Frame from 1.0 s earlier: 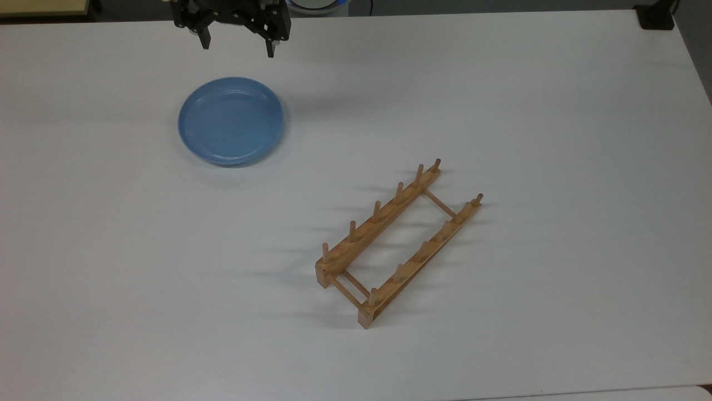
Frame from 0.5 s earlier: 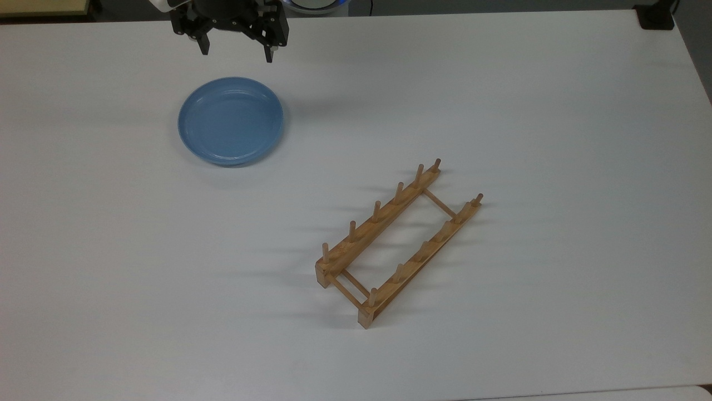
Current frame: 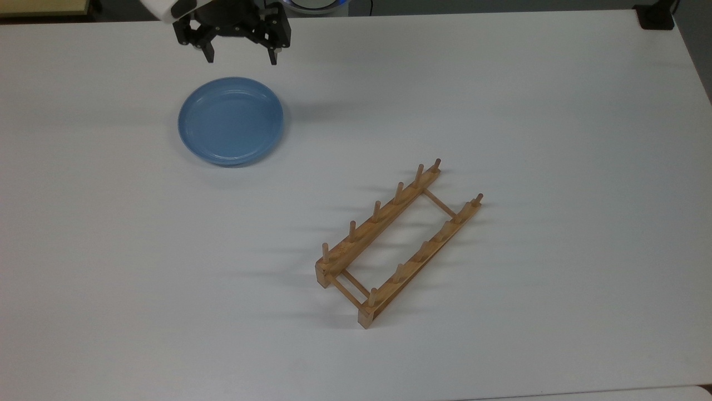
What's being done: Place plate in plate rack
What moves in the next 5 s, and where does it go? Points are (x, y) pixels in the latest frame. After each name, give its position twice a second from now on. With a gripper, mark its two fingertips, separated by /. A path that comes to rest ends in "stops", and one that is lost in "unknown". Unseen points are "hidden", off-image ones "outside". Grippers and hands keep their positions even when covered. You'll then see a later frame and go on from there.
blue plate: (230, 121) (230, 121) (231, 122) (237, 129) (235, 135) (216, 149) (239, 179) (333, 223) (351, 246) (358, 253) (359, 258)
gripper: (214, 60)/(271, 62) (194, 104)/(239, 97) (177, 144)/(213, 138) (183, 146)/(204, 142) (185, 147)/(191, 146) (147, 140)/(150, 139) (151, 154)/(156, 154) (258, 183)/(263, 184) (295, 215)/(299, 216) (316, 220)/(325, 222) (302, 214)/(348, 224)

